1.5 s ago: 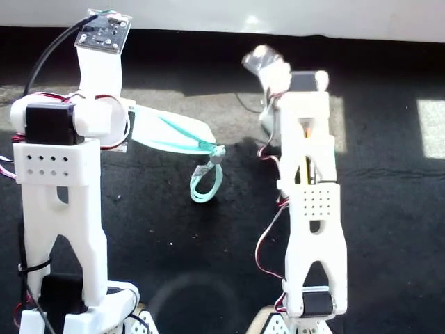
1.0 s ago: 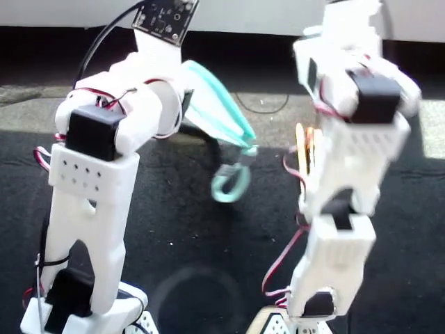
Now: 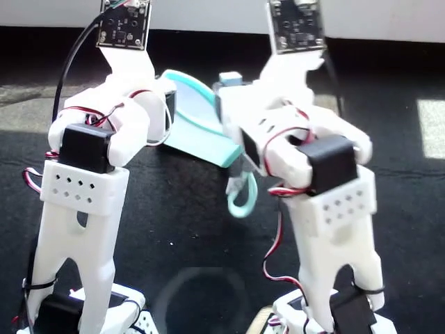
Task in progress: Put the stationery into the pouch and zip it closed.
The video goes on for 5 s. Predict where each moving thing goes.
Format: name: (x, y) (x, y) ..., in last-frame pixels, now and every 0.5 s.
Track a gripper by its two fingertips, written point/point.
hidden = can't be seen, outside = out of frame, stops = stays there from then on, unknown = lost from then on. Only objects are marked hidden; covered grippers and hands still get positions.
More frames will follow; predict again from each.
translucent pouch with teal trim: (197, 122) (197, 122) (197, 123) (197, 124) (199, 126) (198, 132) (197, 135) stops
yellow pen: hidden hidden hidden (302, 165) (302, 165) (302, 165) (302, 165) (302, 165) hidden (296, 166) (291, 160)
left gripper: (154, 90)/(161, 84) (154, 90)/(161, 85) (154, 91)/(161, 85) (154, 91)/(161, 86) (153, 94)/(160, 88) (151, 103)/(158, 97) (150, 106)/(157, 101) stops
right gripper: (216, 88)/(244, 84) (207, 94)/(234, 90) (198, 100)/(223, 97) (188, 106)/(213, 103) (304, 95)/(326, 95) (304, 119)/(325, 118) (297, 133)/(316, 132) (296, 143)/(313, 141) (298, 154)/(310, 152) (296, 151)/(304, 148) (290, 133)/(298, 132)

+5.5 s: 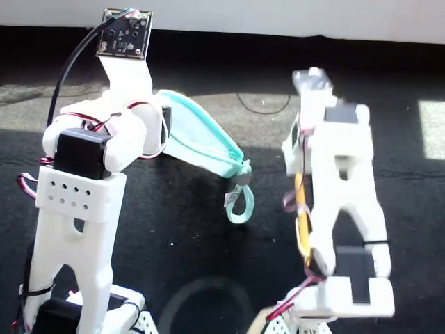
yellow pen: (302, 215) (295, 248) (293, 249) (292, 249) (303, 205) (318, 150) (303, 96) (244, 89) (217, 104) hidden hidden
right gripper: (296, 177)/(304, 175) (287, 213)/(298, 211) (284, 206)/(298, 203) (284, 206)/(296, 203) (301, 161)/(313, 160) (322, 104)/(335, 104) (324, 49)/(338, 49) (262, 49)/(277, 47) (206, 80)/(219, 76) (185, 118)/(197, 111) (198, 104)/(209, 99)

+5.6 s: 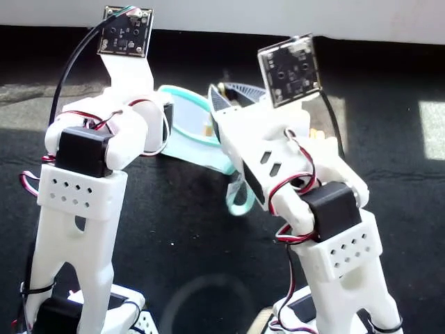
yellow pen: (213, 115) (202, 121) hidden hidden hidden hidden hidden hidden hidden hidden hidden
black pen with orange-red ends: (314, 169) (314, 169) (314, 169) (314, 169) (314, 169) hidden hidden (298, 167) (304, 202) (302, 233) (298, 244)
right gripper: (213, 87)/(225, 85) (198, 99)/(210, 96) (214, 110)/(230, 106) (329, 82)/(340, 82) (316, 139)/(332, 140) (308, 149)/(322, 148) (301, 146)/(313, 143) (293, 138)/(303, 135) (297, 167)/(307, 165) (295, 196)/(306, 193) (289, 202)/(303, 199)

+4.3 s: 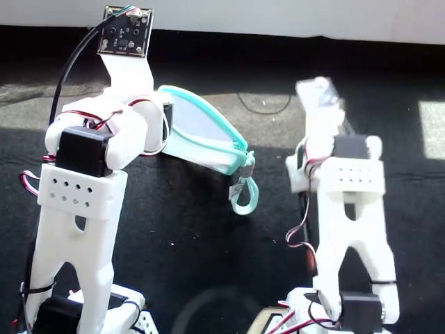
black pen with orange-red ends: (307, 223) (298, 244) (299, 238) (302, 210) (306, 183) (267, 104) (209, 82) (204, 114) hidden hidden hidden
right gripper: (300, 185)/(309, 183) (290, 205)/(303, 202) (290, 194)/(305, 191) (296, 168)/(309, 166) (303, 142)/(314, 140) (273, 64)/(293, 62) (209, 45)/(230, 40) (207, 85)/(226, 80) (249, 89)/(267, 86) (291, 94)/(307, 92) (323, 101)/(339, 100)

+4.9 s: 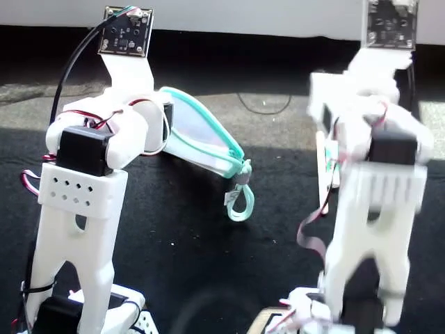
translucent pouch with teal trim: (199, 134) (199, 134) (199, 134) (199, 134) (199, 134) (199, 134) (198, 130) (195, 113) (194, 110) stops
white pen: (322, 172) hidden hidden hidden (290, 116) (235, 78) (200, 62) (193, 62) (194, 68) (194, 75) (191, 85)
left gripper: (152, 103)/(159, 97) (153, 103)/(159, 98) (153, 103)/(160, 98) (153, 104)/(160, 98) (153, 104)/(160, 98) (153, 104)/(160, 98) (150, 97)/(157, 91) (144, 71)/(151, 66) (146, 65)/(153, 59) stops
right gripper: (324, 97)/(340, 97) (320, 116)/(334, 114) (316, 134)/(328, 132) (315, 134)/(324, 133) (288, 84)/(303, 84) (229, 47)/(249, 45) (191, 31)/(209, 28) (183, 39)/(199, 35) (185, 48)/(201, 44) (185, 57)/(200, 53) (181, 67)/(197, 62)

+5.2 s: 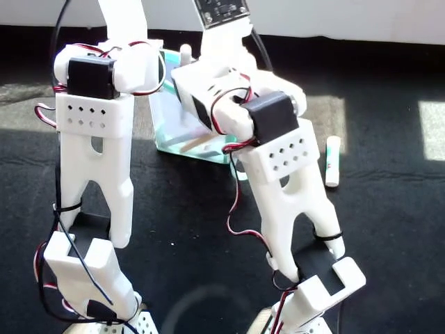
white pen: (191, 89) (195, 99) hidden hidden hidden hidden hidden hidden hidden hidden hidden
white and green glue stick: (332, 162) (332, 162) (332, 162) (332, 162) (331, 161) (329, 158) (350, 117) (269, 65) (231, 59) (210, 64) (193, 69)
right gripper: (179, 71)/(195, 66) (186, 80)/(207, 74) (285, 73)/(307, 71) (325, 113)/(347, 116) (325, 143)/(344, 147) (324, 144)/(340, 147) (346, 99)/(362, 104) (257, 45)/(286, 44) (216, 43)/(246, 39) (196, 54)/(221, 49) (179, 63)/(202, 57)

